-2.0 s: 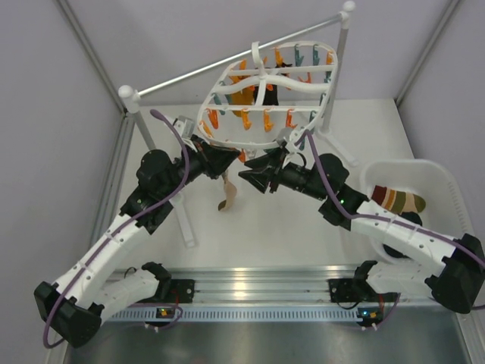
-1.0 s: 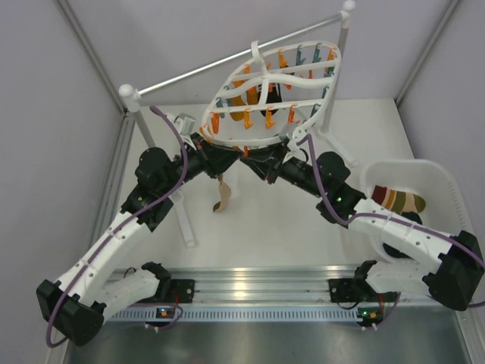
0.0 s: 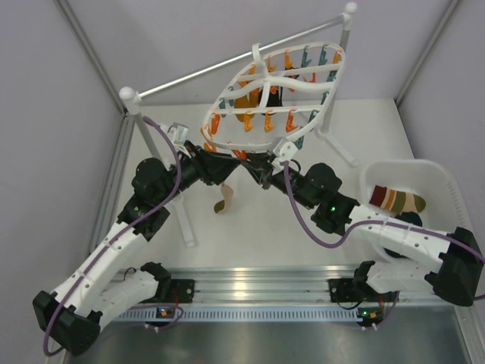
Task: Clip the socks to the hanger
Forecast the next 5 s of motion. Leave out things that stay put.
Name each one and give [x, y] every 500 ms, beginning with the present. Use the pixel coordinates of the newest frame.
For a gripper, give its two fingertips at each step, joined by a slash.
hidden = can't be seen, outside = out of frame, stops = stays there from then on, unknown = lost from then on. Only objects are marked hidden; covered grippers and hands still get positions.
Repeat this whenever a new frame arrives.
striped sock with maroon cuff: [398, 200] [398, 200] [398, 200] [398, 200] [398, 200] [398, 200] [398, 200] [398, 200] [398, 200] [397, 197] [403, 187]
white oval clip hanger: [274, 97] [265, 97] [262, 97] [260, 95] [258, 93] [264, 93] stops
robot's left gripper: [231, 155]/[240, 159] [230, 154]/[242, 158] [233, 150]/[245, 154] [236, 149]/[247, 152] [239, 148]/[240, 148] [238, 147]/[239, 147] stops
robot's right gripper: [240, 158]/[243, 154] [241, 158]/[244, 154] [239, 161]/[242, 157] [239, 160]/[243, 157] [239, 166]/[246, 158] [260, 181]/[280, 156] [347, 166]/[370, 149] [383, 201]/[390, 183] [380, 205]/[385, 187] [380, 195]/[380, 194] [398, 181]/[399, 180]

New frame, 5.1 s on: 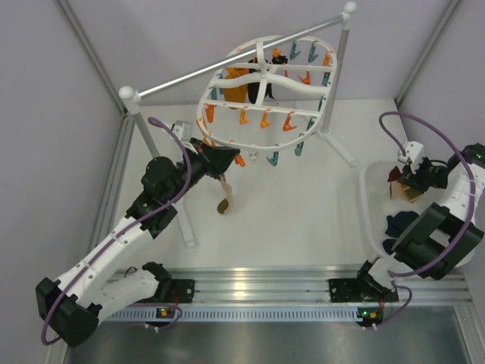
striped sock with maroon cuff: [404, 186] [381, 167] [312, 189] [274, 190] [263, 184] [259, 180] [256, 176] [253, 175] [253, 174] [251, 172] [261, 185]
robot's left gripper: [236, 149]/[237, 149] [236, 148]/[237, 149] [238, 148]/[240, 148] [240, 148]/[242, 148] [241, 148]/[242, 148] [242, 148]/[243, 149] [244, 148]/[245, 148] [242, 146]/[246, 147] [229, 148]/[243, 152] [215, 160]/[234, 168] [200, 182]/[223, 192]
robot's right gripper: [398, 179]/[399, 178] [381, 154]/[381, 153] [309, 186]/[310, 184] [267, 180]/[267, 179] [258, 172]/[258, 171] [255, 170]/[255, 169] [252, 166]/[253, 165] [248, 164]/[249, 163] [249, 163]/[250, 162] [247, 170]/[254, 160] [269, 186]/[287, 163]

